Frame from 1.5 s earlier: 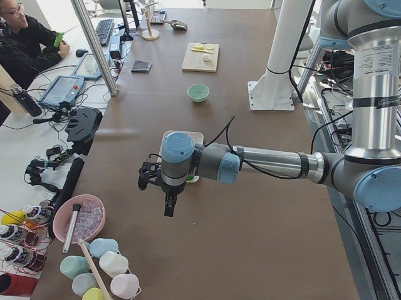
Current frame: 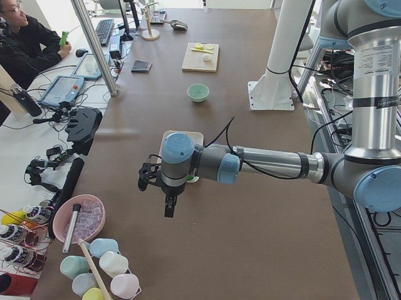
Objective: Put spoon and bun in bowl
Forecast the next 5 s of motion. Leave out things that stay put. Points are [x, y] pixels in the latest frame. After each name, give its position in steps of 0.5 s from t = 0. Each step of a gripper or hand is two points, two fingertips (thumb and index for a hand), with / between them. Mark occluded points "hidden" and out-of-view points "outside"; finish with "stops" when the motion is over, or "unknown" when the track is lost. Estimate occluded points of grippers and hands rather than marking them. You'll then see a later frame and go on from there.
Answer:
human hand on the left: [61, 43]/[63, 40] [45, 32]/[46, 27] [29, 21]/[30, 15] [18, 13]/[17, 5] [18, 15]/[18, 7] [18, 16]/[18, 8] [19, 17]/[19, 9] stops
robot's left gripper: [169, 213]/[173, 191] [169, 213]/[173, 190] [169, 213]/[173, 190] [164, 195]/[170, 175] [166, 158]/[172, 141] [167, 142]/[171, 126] [166, 144]/[171, 129] [174, 147]/[179, 134] [174, 149]/[178, 136] [172, 149]/[176, 140] [172, 148]/[174, 141]
robot's right gripper: [205, 8]/[206, 3] [205, 8]/[205, 3] [205, 8]/[205, 3] [204, 8]/[205, 3] [200, 7]/[199, 3] [198, 10]/[197, 6] [198, 11]/[197, 8] [197, 13]/[196, 9] [193, 15]/[193, 12] stops

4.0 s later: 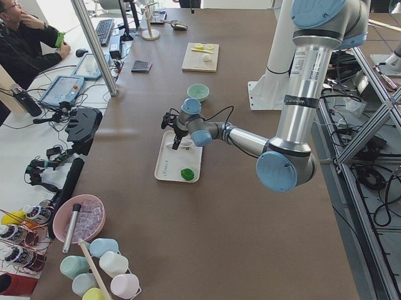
white spoon: [180, 144] [180, 144] [180, 144] [180, 136] [180, 125] [181, 114] [183, 104] [186, 94] [189, 84] [191, 83] [193, 83]
robot's left gripper: [174, 149]/[178, 136] [172, 149]/[176, 140] [172, 148]/[174, 141] [173, 146]/[176, 141] [175, 142]/[176, 139] [174, 118]/[175, 115] [177, 95]/[177, 93] [182, 88]/[182, 85] [186, 85]/[186, 83] [188, 85]/[189, 83] [189, 85]/[189, 83]
robot's right gripper: [193, 15]/[193, 12] [192, 16]/[191, 13] [191, 16]/[190, 13] [190, 16]/[190, 13] [190, 16]/[190, 12] [191, 18]/[190, 15] [191, 28]/[192, 24] [196, 47]/[197, 42] [203, 56]/[204, 51] [205, 58]/[205, 53] [205, 59]/[206, 56]

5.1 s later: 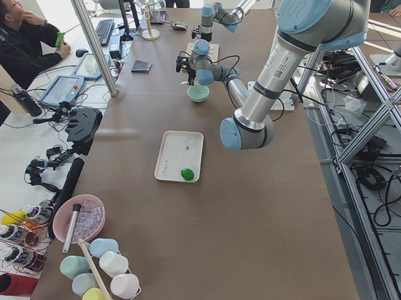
white spoon: [194, 82] [193, 84] [193, 86] [193, 88] [193, 90] [193, 91] [192, 92] hidden hidden [192, 92] [192, 92]
white bun: hidden hidden hidden [201, 48] [200, 50] [199, 50] [198, 52] [196, 57] [197, 70] [197, 82] [200, 87]
robot's left gripper: [189, 85]/[189, 83] [188, 84]/[188, 82] [186, 87]/[187, 85] [188, 88]/[189, 86] [189, 89]/[190, 87] [190, 91]/[191, 85] [183, 96]/[186, 84] [159, 113]/[166, 102] [146, 130]/[154, 119] [142, 136]/[151, 124] [139, 148]/[148, 137]
robot's right gripper: [205, 60]/[206, 56] [204, 57]/[204, 56] [201, 54]/[202, 53] [200, 52]/[200, 51] [199, 51]/[199, 50] [199, 51]/[199, 50] [197, 52]/[197, 51] [193, 59]/[193, 58] [188, 72]/[188, 72] [195, 82]/[195, 81] [197, 85]/[197, 81]

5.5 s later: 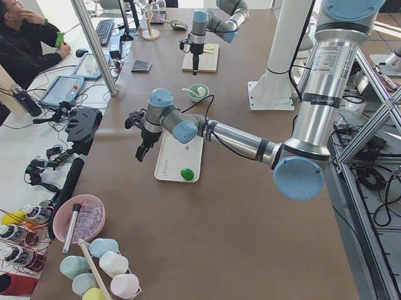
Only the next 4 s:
robot's left gripper: [140, 165]/[150, 152] [138, 191]/[150, 176] [147, 204]/[157, 185] [154, 209]/[163, 189] [156, 210]/[164, 190] [163, 215]/[170, 194] [166, 211]/[173, 190] [169, 211]/[175, 190] [173, 215]/[178, 194]
robot's right gripper: [193, 71]/[193, 65] [186, 45]/[184, 39] [189, 29]/[188, 23] [198, 16]/[198, 11] [206, 12]/[206, 7] [206, 9]/[207, 4] stops

